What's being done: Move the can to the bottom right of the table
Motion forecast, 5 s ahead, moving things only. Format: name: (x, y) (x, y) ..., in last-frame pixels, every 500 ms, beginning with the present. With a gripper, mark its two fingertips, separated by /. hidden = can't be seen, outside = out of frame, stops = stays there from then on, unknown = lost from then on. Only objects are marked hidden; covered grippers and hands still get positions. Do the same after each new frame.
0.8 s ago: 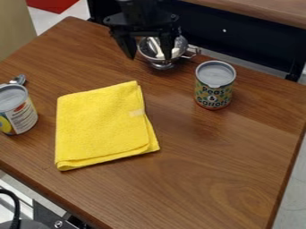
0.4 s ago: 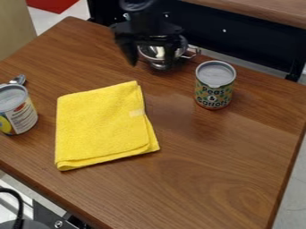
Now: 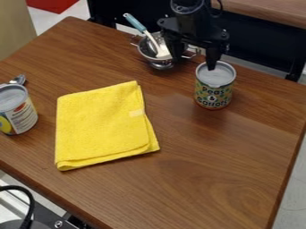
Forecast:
peas and carrots can: (215, 85) (215, 85) (215, 85) (215, 85) (214, 86) (205, 97) (194, 110) (182, 126) (169, 142) (159, 155) (149, 164)
black gripper: (177, 61)/(211, 70) (188, 60)/(220, 68) (198, 58)/(230, 67) (209, 56)/(239, 65) (207, 65)/(238, 74) (198, 77)/(229, 89) (188, 88)/(219, 103) (178, 103)/(208, 120) (168, 118)/(197, 136) (159, 129)/(188, 149) (150, 135)/(178, 157)

